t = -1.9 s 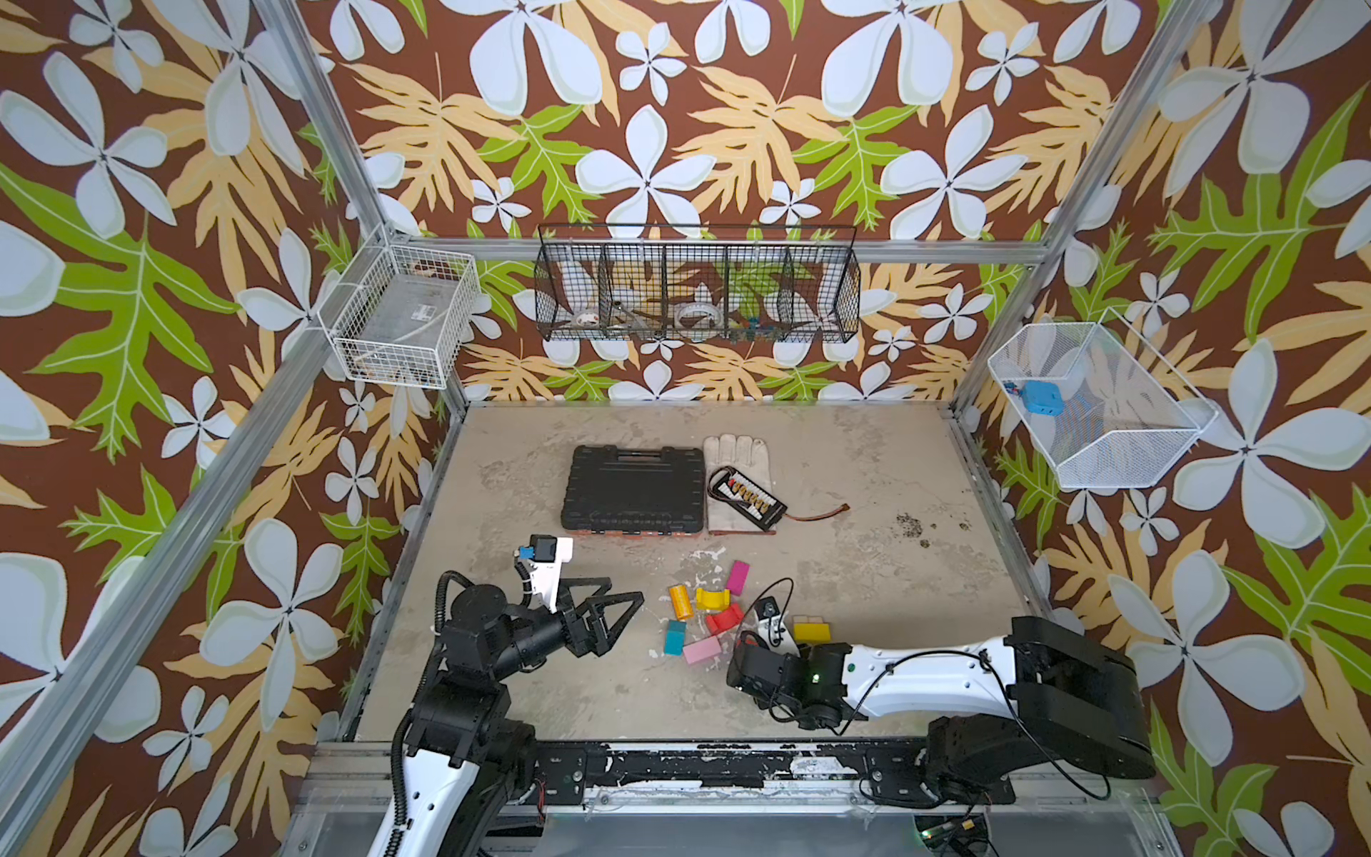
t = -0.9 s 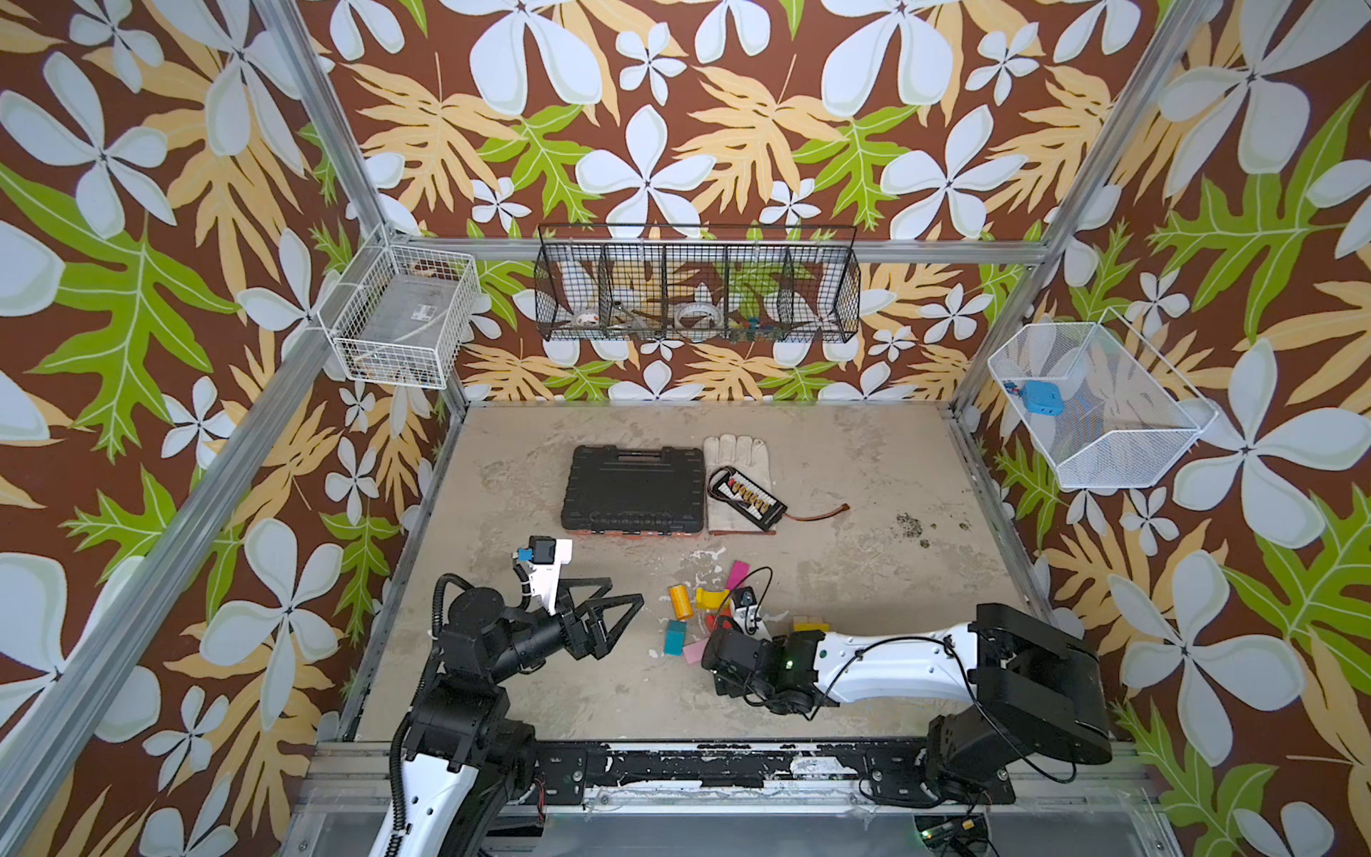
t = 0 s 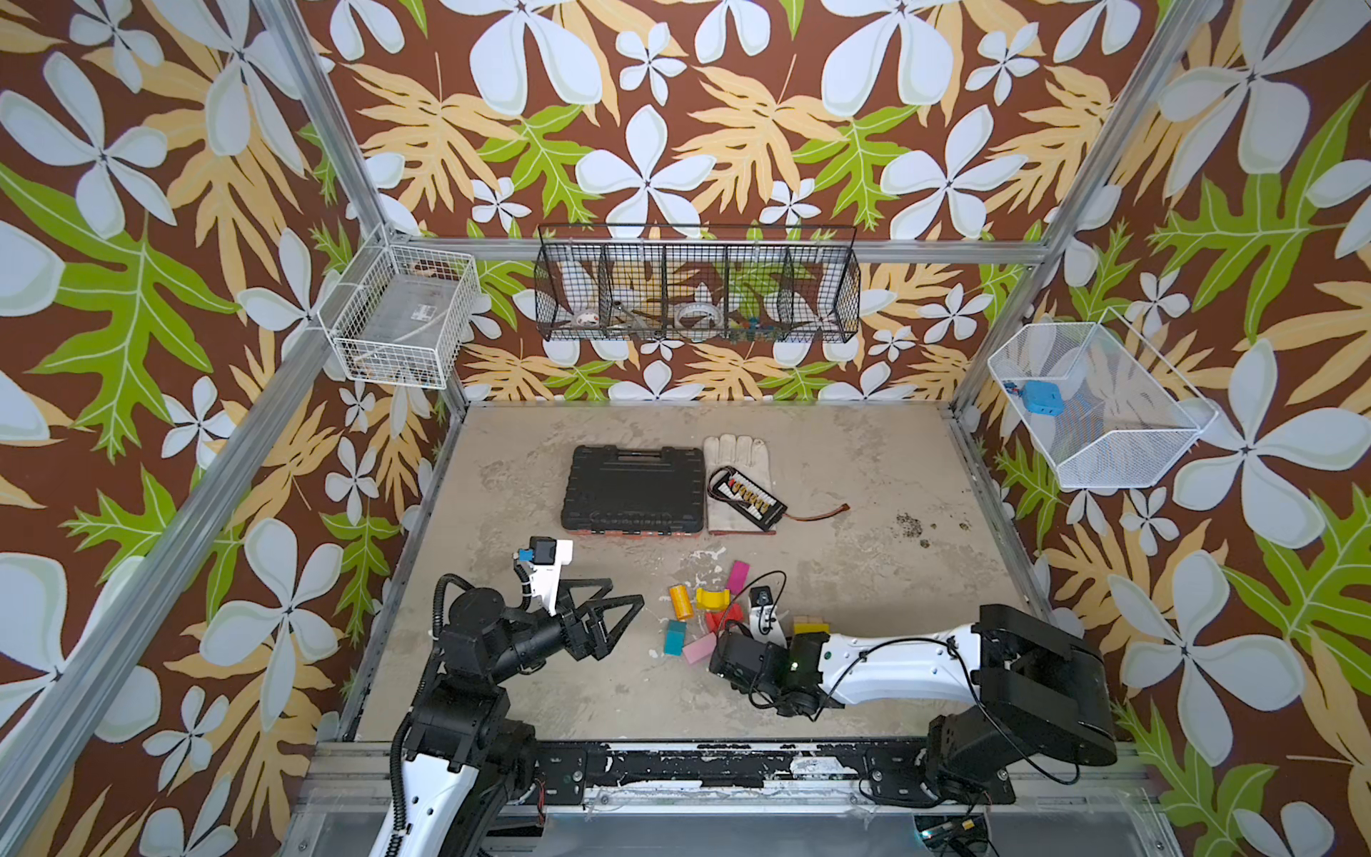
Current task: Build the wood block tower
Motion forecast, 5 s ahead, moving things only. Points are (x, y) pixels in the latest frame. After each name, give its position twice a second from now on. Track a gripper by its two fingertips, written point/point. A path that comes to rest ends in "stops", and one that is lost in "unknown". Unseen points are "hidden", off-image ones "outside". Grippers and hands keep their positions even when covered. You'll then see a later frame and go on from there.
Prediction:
robot's right gripper: (737, 658)/(778, 653) (728, 654)/(769, 649) (734, 654)/(765, 650) (764, 646)/(796, 641) (803, 647)/(836, 643) (798, 656)/(830, 653) (799, 654)/(830, 652) (796, 650)/(829, 649) (796, 651)/(830, 649) (796, 649)/(831, 648) (783, 632)/(834, 631)

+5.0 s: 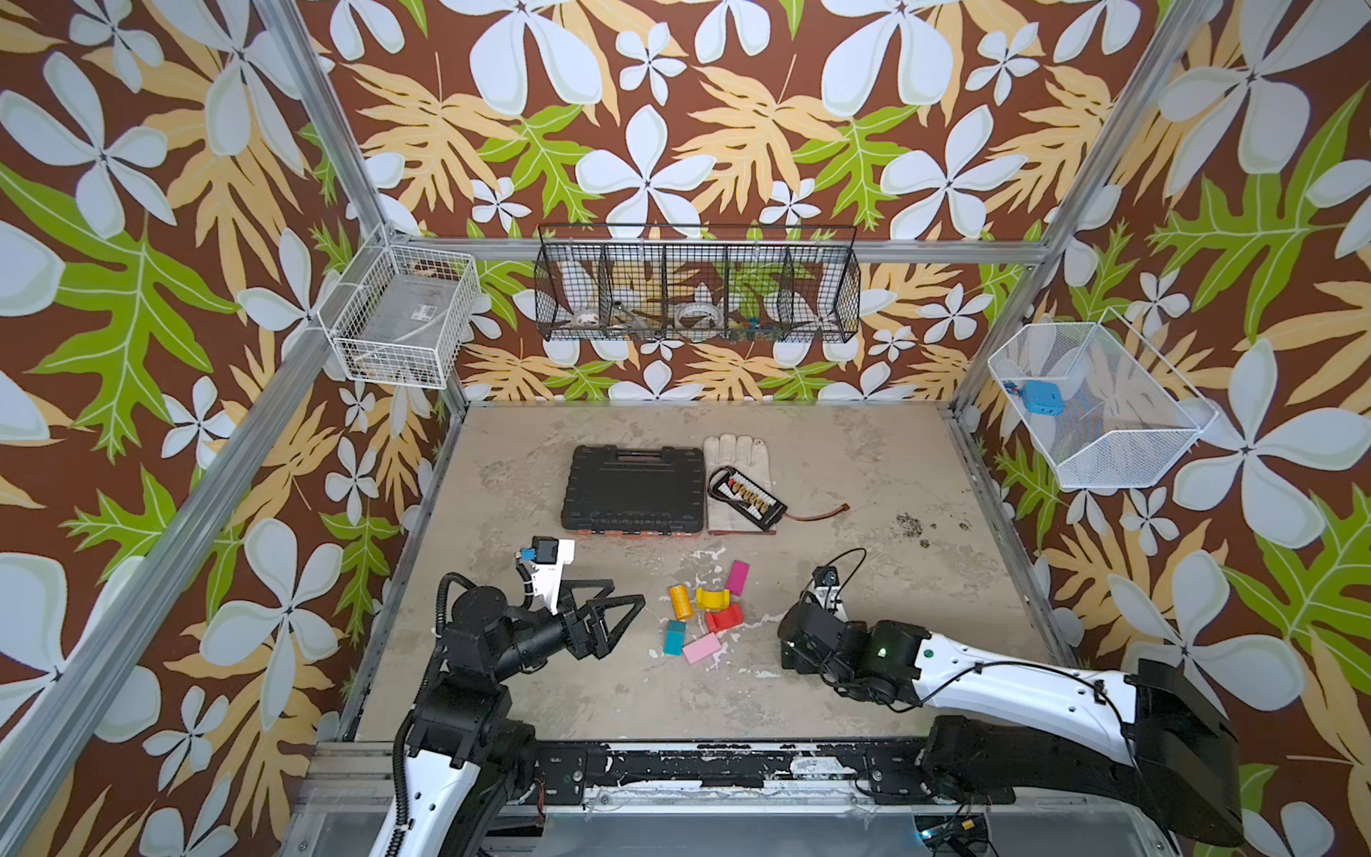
robot's right gripper: (784, 636)/(835, 634) (749, 590)/(800, 585) (713, 616)/(754, 606) (718, 600)/(751, 594) (716, 578)/(754, 574) (722, 578)/(752, 575) (720, 571)/(744, 568) (727, 570)/(741, 569) (757, 563)/(770, 562) (813, 584)/(829, 583) (816, 606)/(830, 604)

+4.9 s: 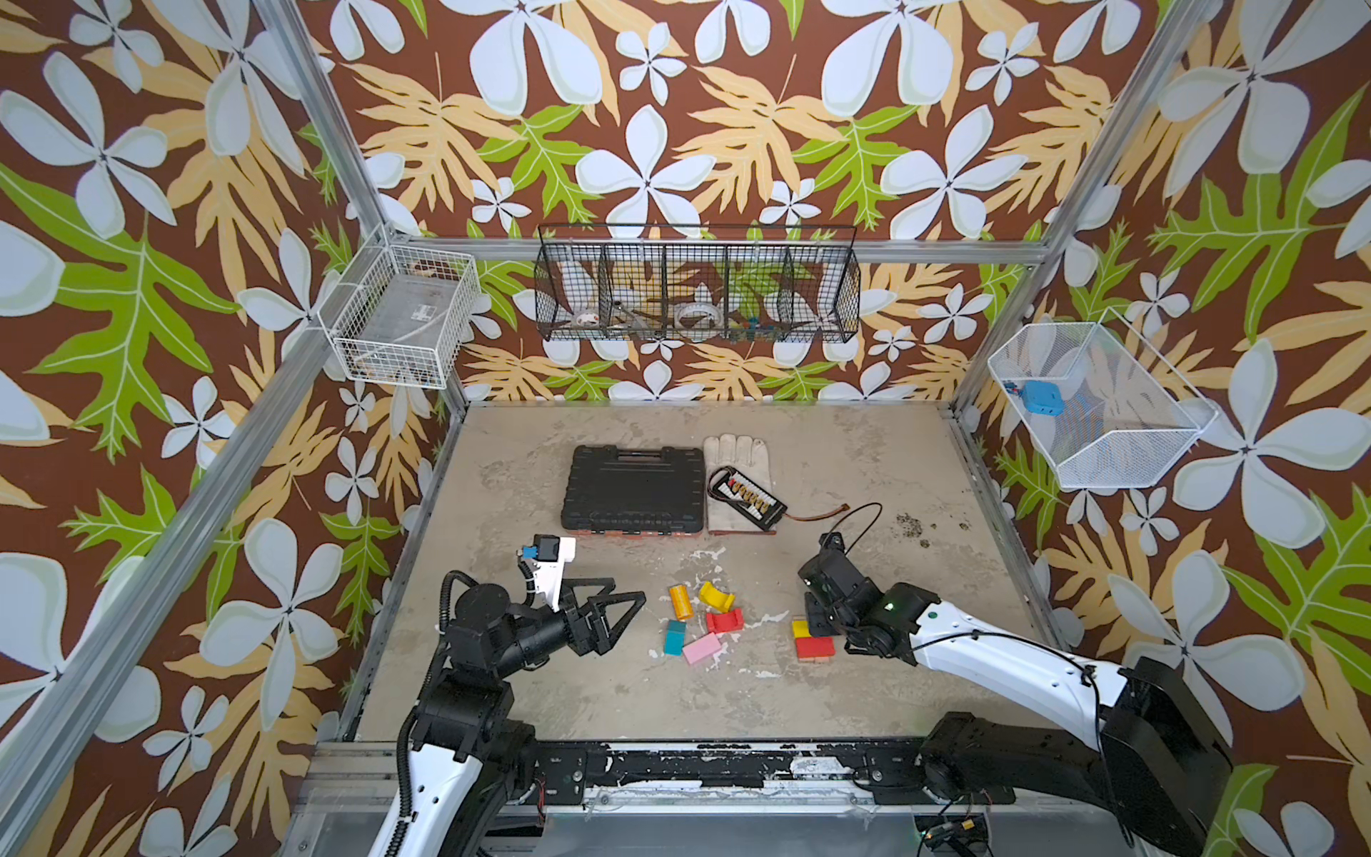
robot's right gripper: (816, 603)/(830, 602) (814, 619)/(828, 619) (812, 622)/(829, 622) (809, 622)/(832, 622) (812, 622)/(830, 622) (810, 620)/(826, 621) (808, 614)/(832, 615) (760, 592)/(792, 587) (710, 606)/(739, 597) (693, 612)/(720, 602) (697, 605)/(725, 595)

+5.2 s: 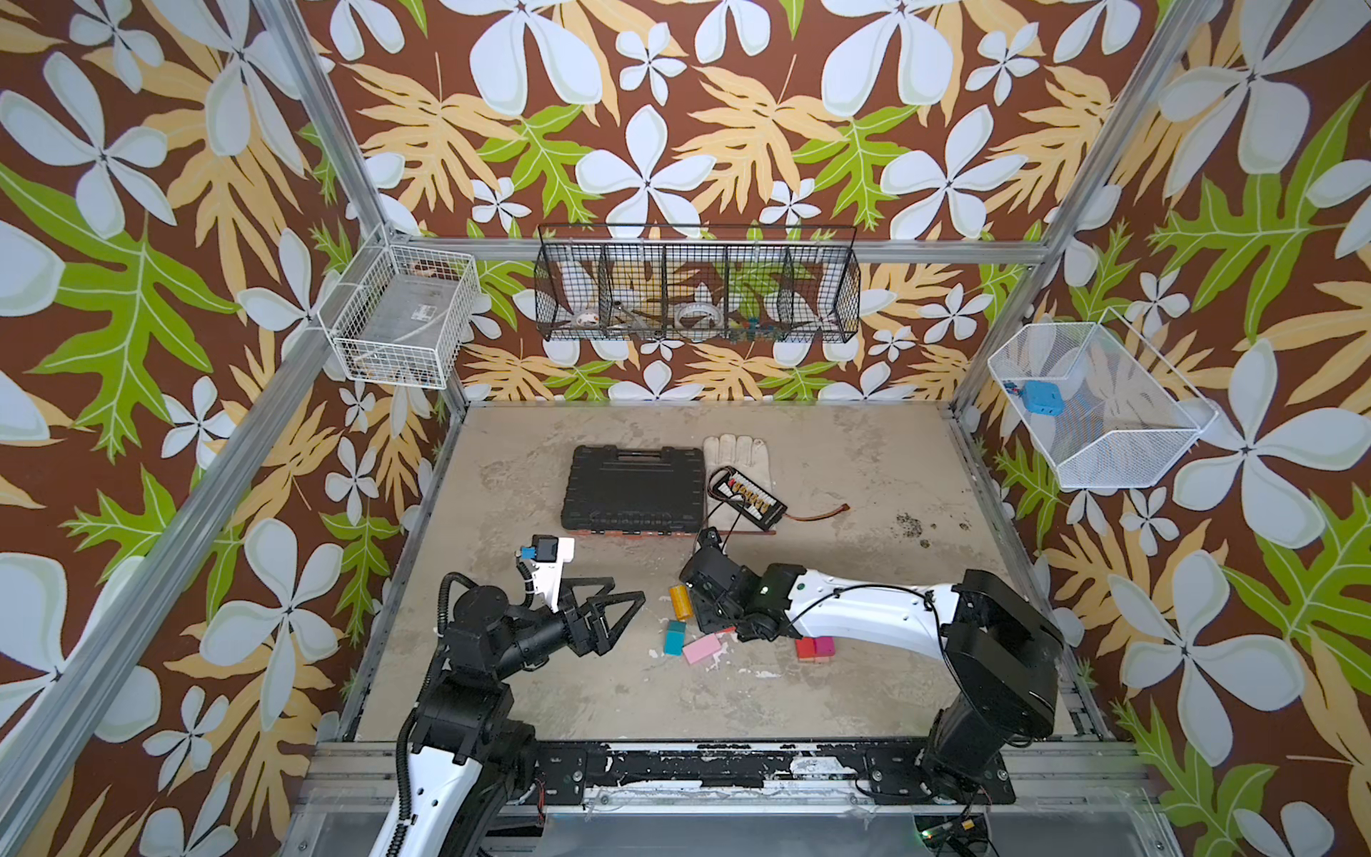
robot's right gripper: (697, 603)/(726, 593) (667, 606)/(695, 595) (664, 613)/(690, 602) (669, 610)/(685, 604) (689, 589)/(704, 584) (766, 596)/(782, 593) (782, 618)/(796, 616) (788, 635)/(801, 634) (790, 641)/(804, 640) stops

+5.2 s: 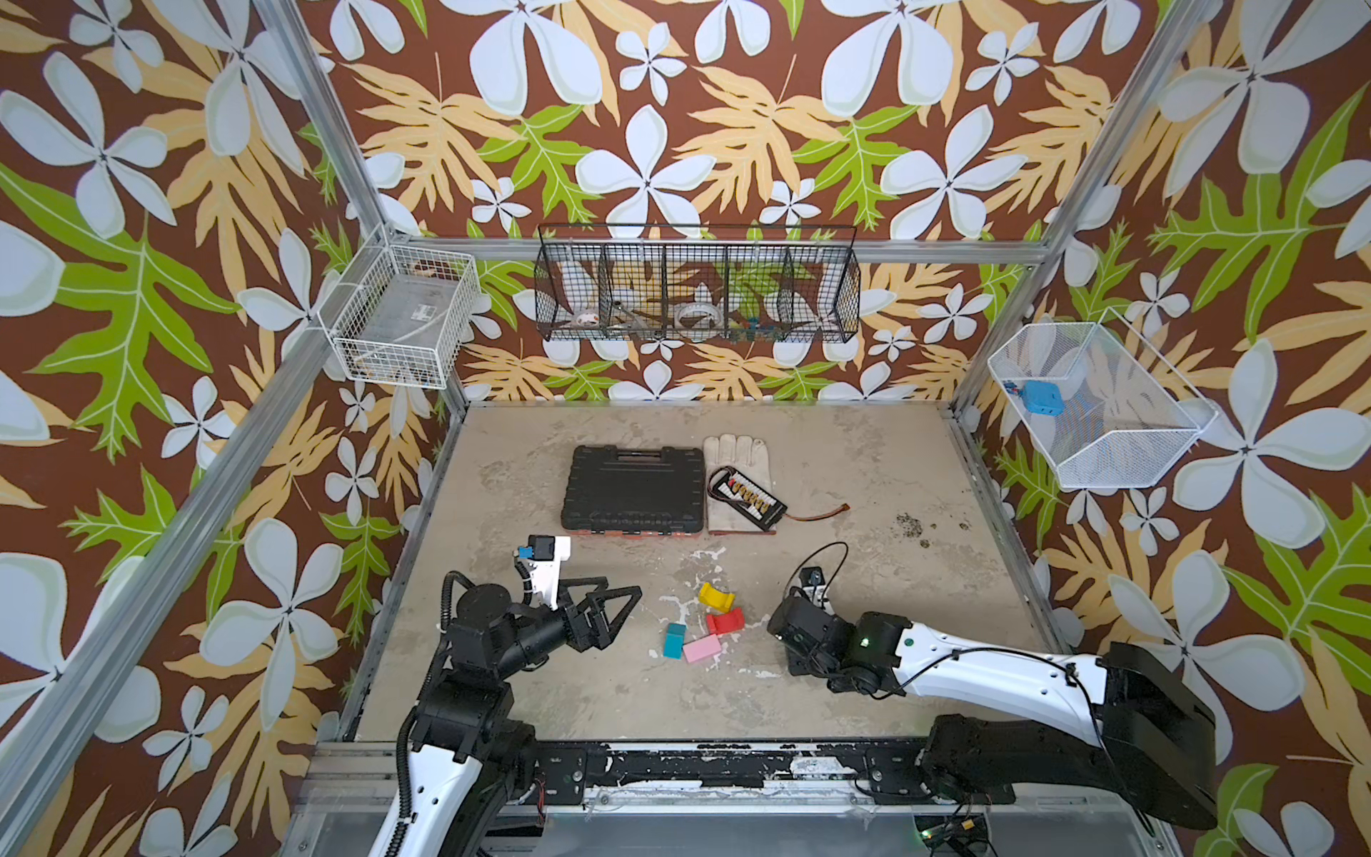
robot's right gripper: (792, 641)/(814, 639) (780, 634)/(813, 630) (787, 622)/(844, 615) (788, 637)/(834, 629) (794, 637)/(828, 632) (797, 635)/(828, 632) (793, 635)/(833, 633) (790, 605)/(841, 603) (736, 615)/(786, 596) (706, 644)/(750, 624) (682, 670)/(722, 649)

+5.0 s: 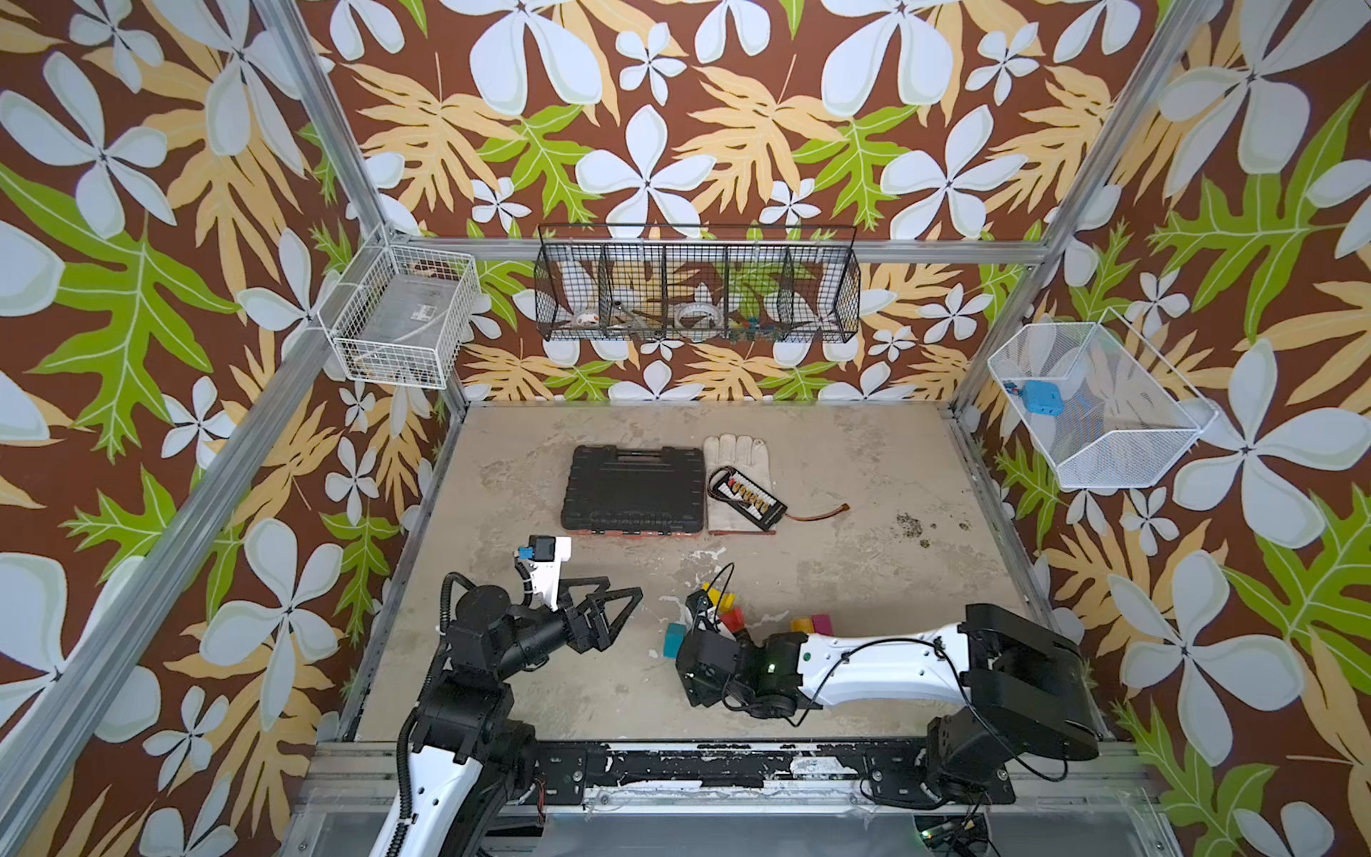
red arch block: (724, 621) (724, 621) (733, 618) hidden hidden hidden (739, 617) (760, 617) (782, 617) (802, 619) (816, 626)
robot's right gripper: (682, 670)/(722, 649) (675, 673)/(717, 652) (689, 655)/(732, 636) (686, 652)/(729, 630) (722, 615)/(756, 606) (739, 615)/(758, 610) (741, 608)/(746, 607) (752, 611)/(755, 611) (764, 602)/(767, 601) (821, 612)/(824, 611) (829, 619)/(832, 618)

